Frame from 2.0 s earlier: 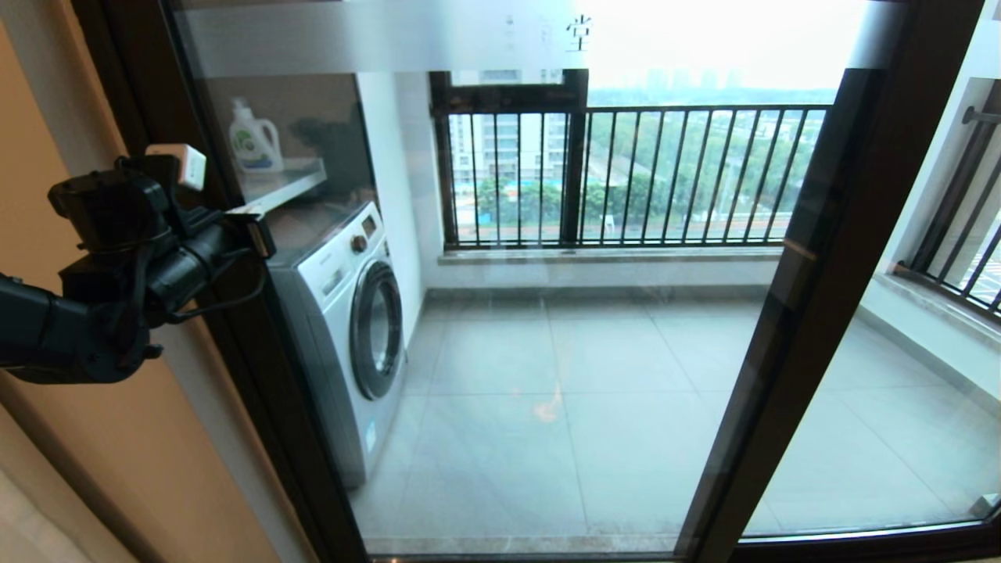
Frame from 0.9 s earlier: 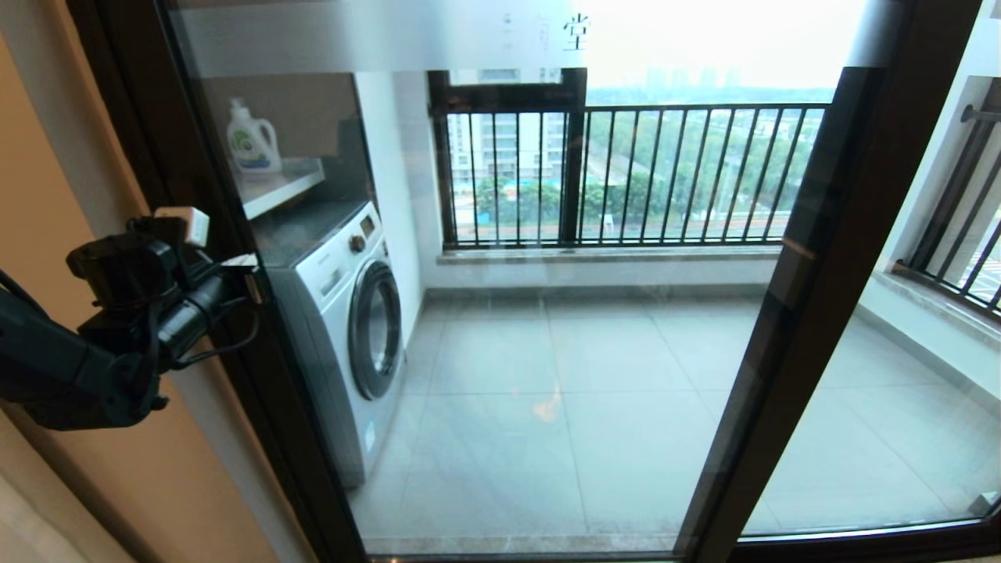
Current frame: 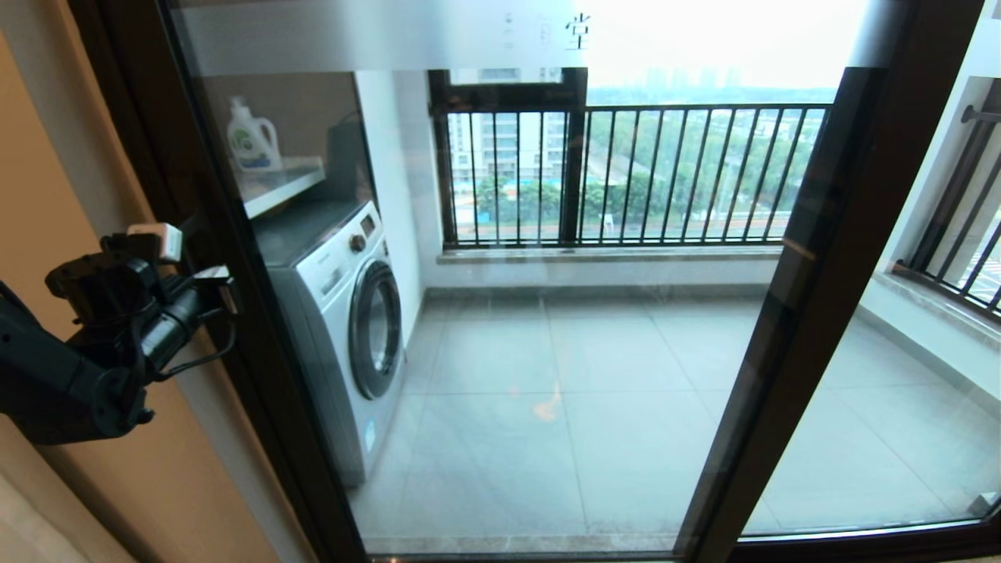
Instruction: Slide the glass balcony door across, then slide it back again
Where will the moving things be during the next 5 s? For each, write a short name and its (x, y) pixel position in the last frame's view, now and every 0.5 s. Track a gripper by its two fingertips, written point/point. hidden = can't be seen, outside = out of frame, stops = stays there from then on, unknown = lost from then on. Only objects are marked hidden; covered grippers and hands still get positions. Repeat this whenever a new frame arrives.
dark-framed sliding glass door: (541, 269) (541, 269) (541, 269) (541, 269) (542, 269) (544, 269) (545, 269) (548, 269) (578, 269) (633, 271) (676, 272)
robot's left gripper: (215, 260)/(218, 260) (213, 260)/(215, 260) (192, 252)/(195, 252) (153, 230)/(156, 230) (181, 219)/(184, 219) (219, 218)/(221, 218) (226, 209)/(228, 209) (228, 215)/(230, 215) (261, 216)/(263, 216) (309, 213)/(311, 213) (356, 209)/(358, 209)

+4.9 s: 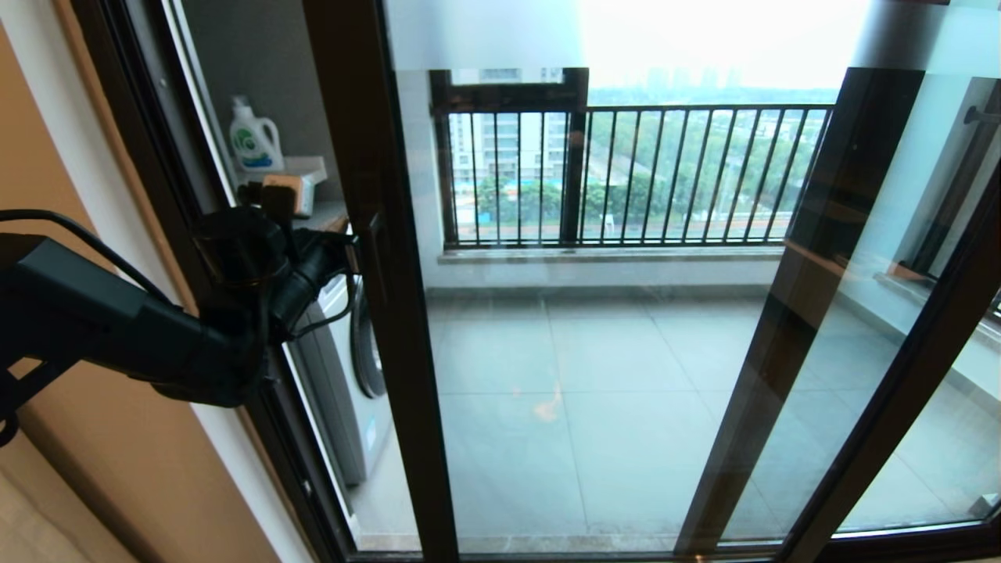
dark-framed sliding glass door: (673, 272) (702, 273) (720, 274) (726, 274) (734, 275) (750, 277) (766, 278) (779, 280) stops
robot's left gripper: (350, 208)/(352, 208) (389, 210)/(391, 210) (408, 208)/(410, 208) (432, 202)/(434, 203) (468, 209)/(470, 209) (500, 206)/(503, 206) (511, 202)/(513, 202) (447, 242)/(449, 243) (301, 265)/(303, 265) outside outside

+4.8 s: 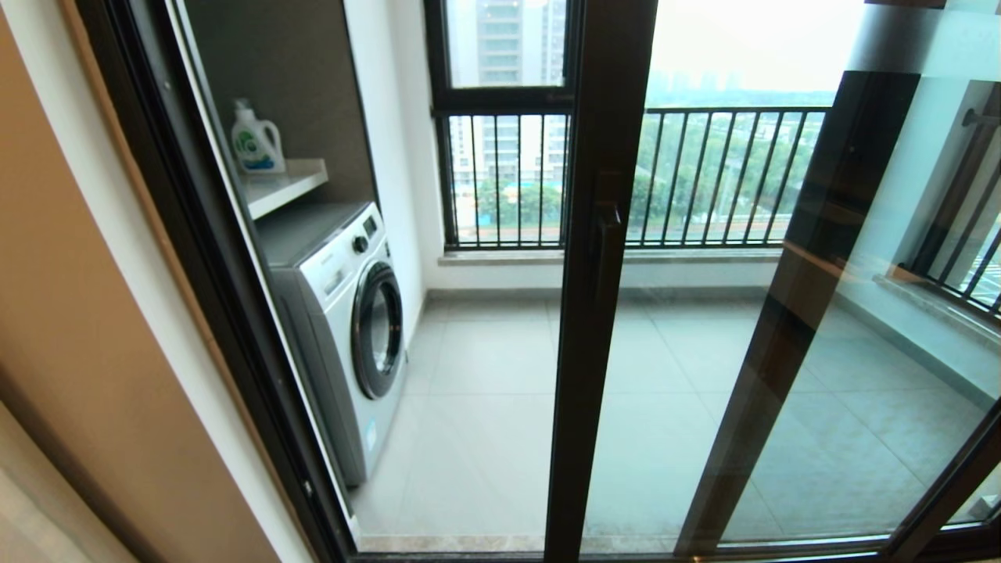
dark-framed sliding glass door: (784, 281) (784, 281) (784, 281) (784, 281) (784, 281) (784, 281) (784, 281) (784, 281) (785, 281) (790, 283) (804, 286)
robot's right gripper: outside outside outside outside outside (868, 283)/(870, 282) (653, 232)/(655, 231) (586, 216)/(589, 216) (584, 223)/(586, 223) (613, 216)/(616, 216) (640, 212)/(642, 212)

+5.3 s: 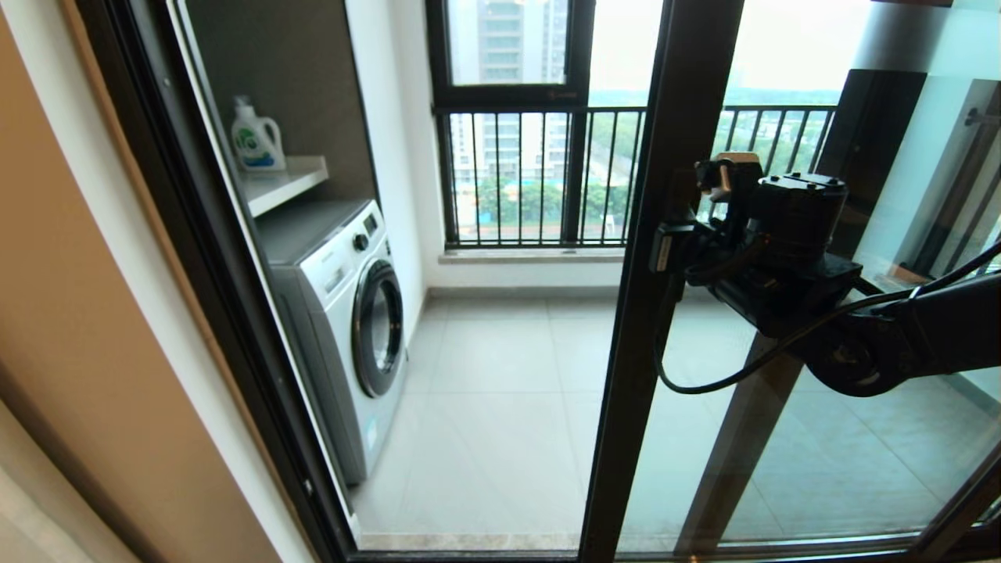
dark-framed sliding glass door: (813, 288) (830, 293) (842, 297) (853, 300) (866, 306) (877, 310) (880, 311) (882, 312) (884, 314) (887, 315) (892, 317)
robot's right gripper: (661, 211)/(663, 211) (704, 207)/(707, 207) (745, 203)/(748, 203) (787, 202)/(790, 202) (822, 203)/(825, 203) (851, 203)/(854, 203) (855, 206)/(858, 206) (856, 205)/(859, 205) (873, 211)/(876, 211) (890, 214)/(893, 214) (906, 214)/(909, 214)

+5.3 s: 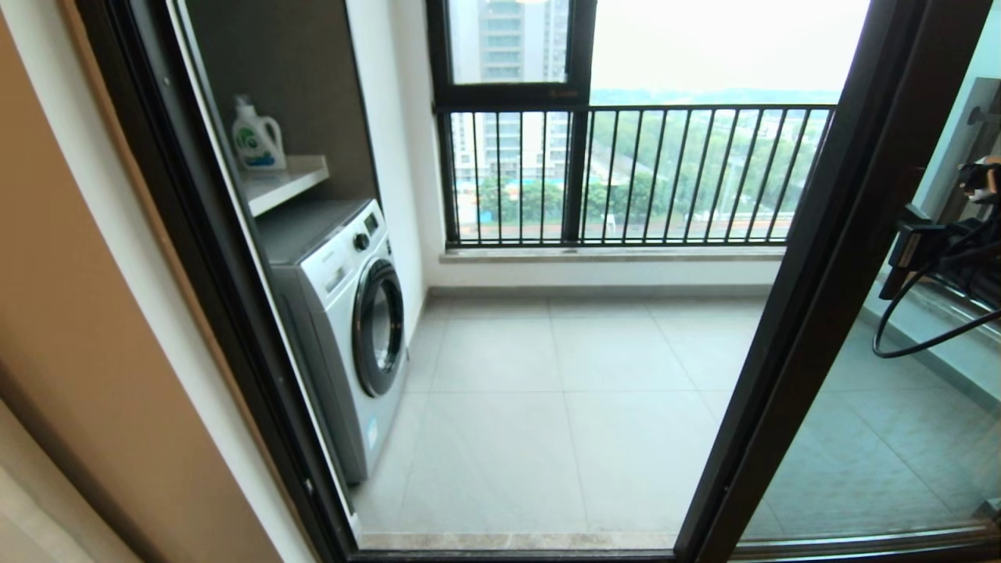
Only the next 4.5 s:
robot's right gripper: (909, 211)/(912, 211) (935, 176)/(939, 176) outside outside outside outside outside outside outside outside

